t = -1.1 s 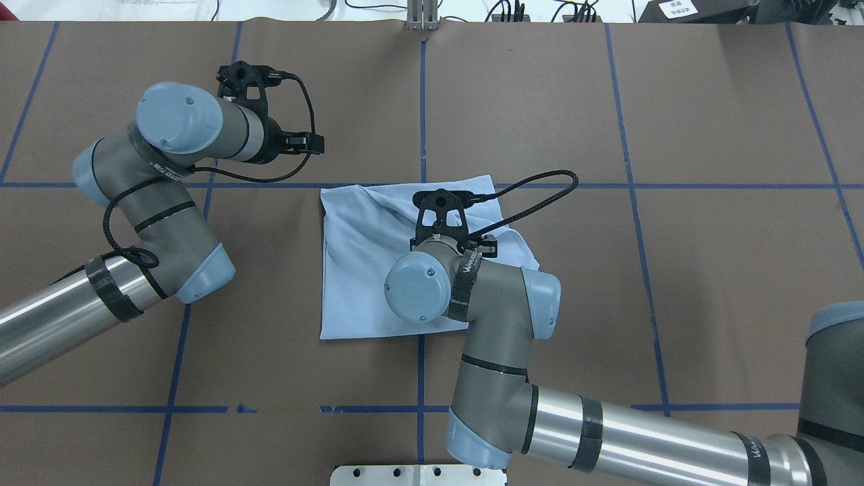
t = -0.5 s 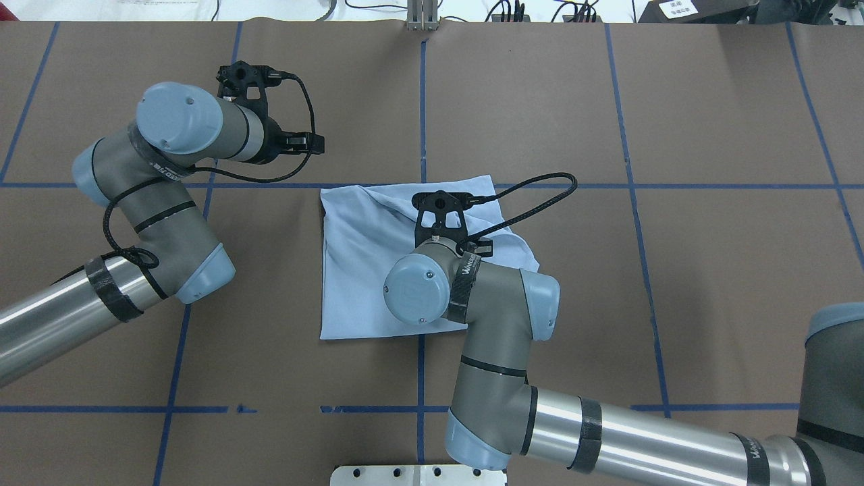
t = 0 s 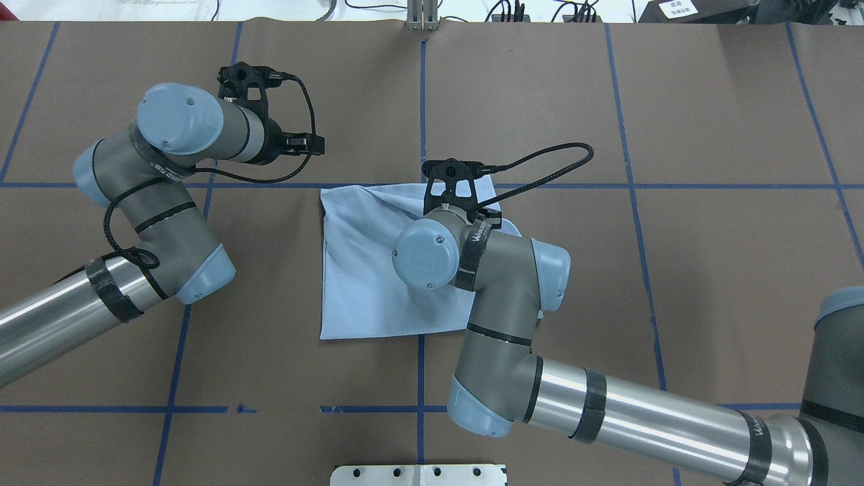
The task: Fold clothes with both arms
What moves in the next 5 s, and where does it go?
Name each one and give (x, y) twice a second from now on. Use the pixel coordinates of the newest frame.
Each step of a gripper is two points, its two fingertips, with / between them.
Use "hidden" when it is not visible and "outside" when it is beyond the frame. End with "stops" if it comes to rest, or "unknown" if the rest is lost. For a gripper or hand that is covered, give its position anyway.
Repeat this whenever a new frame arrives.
robot's left gripper: (272, 148)/(318, 149) (272, 148)/(318, 149) (272, 148)/(318, 149) (272, 148)/(318, 149) (272, 148)/(318, 149) (272, 148)/(318, 149) (274, 147)/(320, 148) (258, 152)/(306, 155) (126, 131)/(182, 149) outside outside
robot's right gripper: (470, 208)/(470, 208) (483, 187)/(483, 187) (460, 176)/(479, 176) (437, 197)/(485, 196) (448, 214)/(495, 211) (475, 194)/(521, 190) (507, 155)/(553, 152) (525, 120)/(575, 118) (672, 112)/(727, 102) (863, 119)/outside outside

